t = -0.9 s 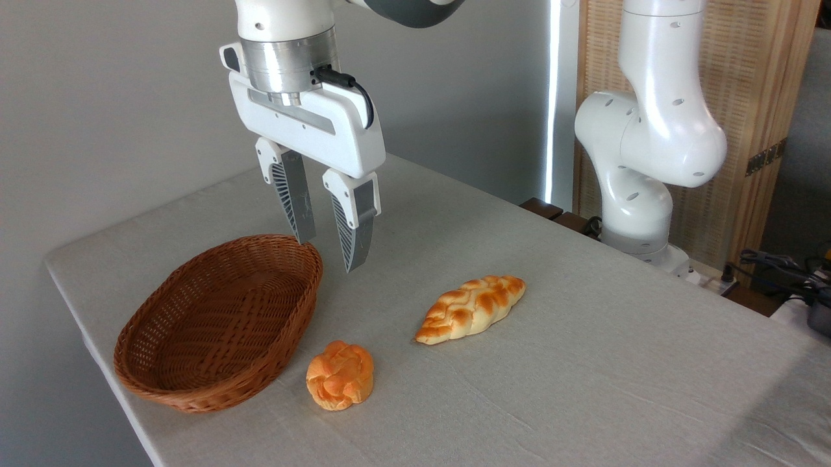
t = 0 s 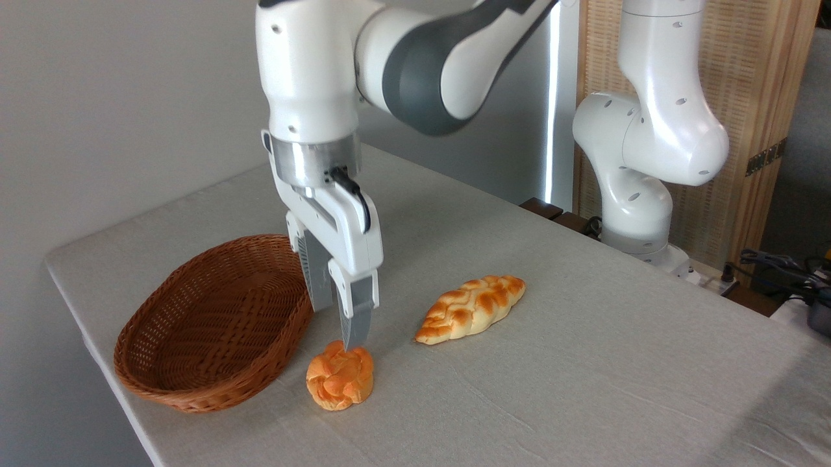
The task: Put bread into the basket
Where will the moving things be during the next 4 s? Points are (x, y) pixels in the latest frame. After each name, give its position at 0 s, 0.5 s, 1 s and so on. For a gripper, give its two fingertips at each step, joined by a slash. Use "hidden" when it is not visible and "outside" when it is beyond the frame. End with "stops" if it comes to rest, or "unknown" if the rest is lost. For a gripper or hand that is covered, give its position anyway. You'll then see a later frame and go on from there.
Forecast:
round orange bread roll: (340, 375) (340, 375) (338, 371) (338, 372) (338, 362) (303, 313) (251, 294) (247, 314) (252, 319)
robot gripper: (318, 311)/(349, 352) (336, 353)/(365, 397) (335, 355)/(364, 401) (339, 364)/(357, 394) (341, 355)/(353, 376) (309, 305)/(319, 322) (257, 288)/(268, 305) (238, 292)/(255, 322) (264, 277)/(296, 312)

